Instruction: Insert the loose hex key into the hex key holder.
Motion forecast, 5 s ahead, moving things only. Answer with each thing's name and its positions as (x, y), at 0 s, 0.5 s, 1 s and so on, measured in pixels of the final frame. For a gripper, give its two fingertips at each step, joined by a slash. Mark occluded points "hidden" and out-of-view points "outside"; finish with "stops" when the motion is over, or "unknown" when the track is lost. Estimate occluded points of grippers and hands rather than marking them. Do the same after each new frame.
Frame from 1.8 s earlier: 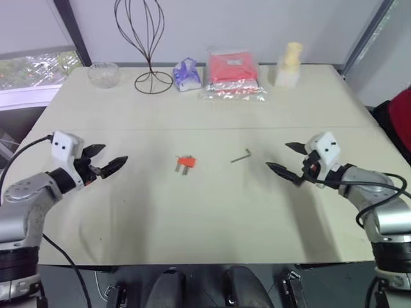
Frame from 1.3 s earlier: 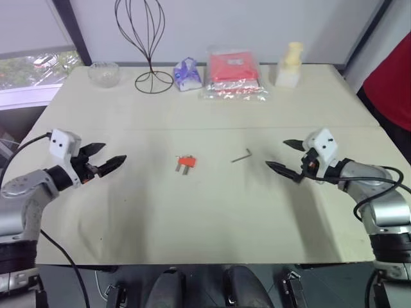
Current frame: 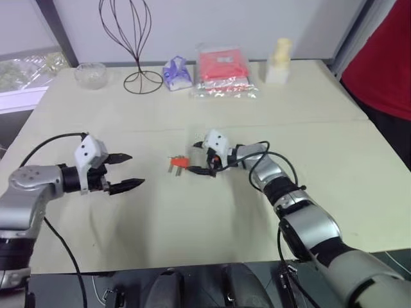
orange hex key holder: (179, 164) (181, 149) (184, 134) (183, 118) (182, 119) (180, 119) (179, 119) (175, 121) (176, 128) (181, 132) (183, 133)
left gripper: (133, 157)/(145, 180) (136, 139)/(148, 159) (140, 121)/(152, 139) (147, 103)/(157, 119) (162, 107)/(170, 118) (177, 110)/(183, 116) (189, 112)/(193, 116) (185, 114)/(188, 117) (185, 119)/(188, 123) (189, 124)/(193, 128) (191, 125)/(195, 128)
right gripper: (192, 146)/(185, 168) (192, 134)/(188, 153) (192, 123)/(191, 139) (189, 108)/(191, 123) (188, 109)/(190, 123) (186, 109)/(189, 123) (185, 109)/(187, 123) (197, 108)/(198, 132) (230, 118)/(219, 146) (240, 122)/(227, 150) (225, 132)/(223, 156)

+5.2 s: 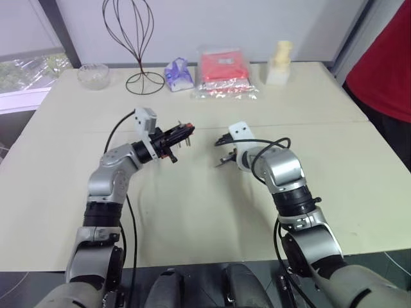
orange hex key holder: (184, 133) (184, 138) (185, 139) (187, 122) (187, 114) (187, 111) (189, 110) (191, 109) (190, 112) (189, 117) (188, 121)
metal hex key: (226, 161) (227, 158) (225, 140) (208, 90) (203, 83) (203, 84) (203, 84) (204, 84) (205, 87) (202, 93) (199, 100)
left gripper: (191, 124)/(195, 128) (193, 129)/(196, 133) (195, 131)/(198, 135) (197, 114)/(201, 118) (197, 105)/(200, 110) (197, 102)/(201, 106) (199, 101)/(203, 106) (201, 100)/(204, 105) (200, 103)/(204, 107) (199, 108)/(202, 112) (199, 113)/(202, 117)
right gripper: (218, 140)/(220, 160) (223, 140)/(223, 149) (222, 122)/(220, 124) (208, 64)/(205, 68) (204, 56)/(201, 60) (205, 57)/(202, 62) (205, 58)/(203, 62) (206, 58)/(204, 63) (208, 64)/(206, 69) (200, 71)/(198, 76) (195, 77)/(193, 82)

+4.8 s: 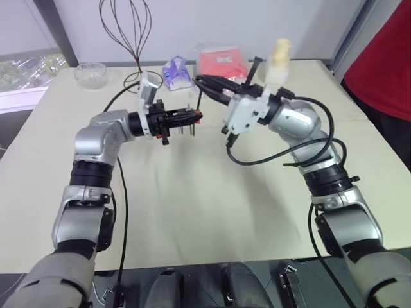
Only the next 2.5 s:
orange hex key holder: (189, 120) (187, 123) (186, 123) (183, 128) (180, 134) (177, 159)
metal hex key: (200, 98) (197, 103) (195, 103) (192, 119) (189, 135) (183, 160)
left gripper: (200, 112)/(203, 116) (198, 115)/(201, 119) (196, 115)/(200, 119) (193, 121)/(196, 124) (190, 126)/(193, 130) (185, 151)/(188, 150)
right gripper: (196, 76)/(194, 80) (193, 80)/(191, 84) (189, 78)/(187, 83) (205, 84)/(198, 101) (222, 89)/(208, 119) (221, 100)/(208, 128)

